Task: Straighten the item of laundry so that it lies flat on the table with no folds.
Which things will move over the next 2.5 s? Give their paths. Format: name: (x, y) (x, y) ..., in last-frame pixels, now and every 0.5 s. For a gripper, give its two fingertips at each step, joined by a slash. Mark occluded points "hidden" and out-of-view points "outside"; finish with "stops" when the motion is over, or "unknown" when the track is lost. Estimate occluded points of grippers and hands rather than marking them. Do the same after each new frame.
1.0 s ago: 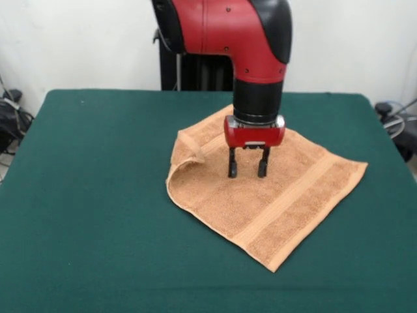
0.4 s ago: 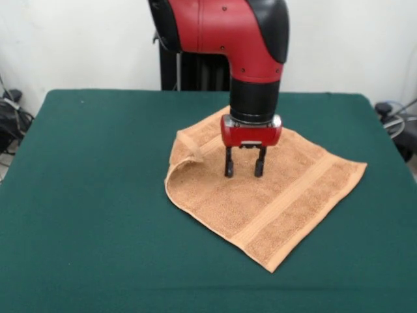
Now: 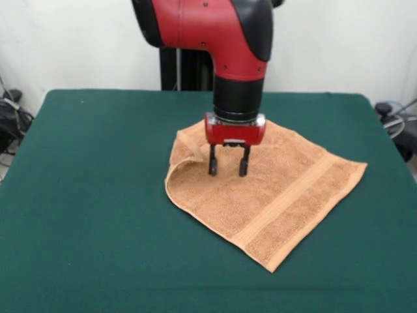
orange towel: (258, 183) (257, 182) (256, 182) (251, 181) stops
gripper: (239, 174)/(218, 174) (228, 171)/(205, 171) (218, 172)/(196, 170) (192, 169)/(170, 167) (159, 161)/(137, 158) (152, 149)/(129, 146)

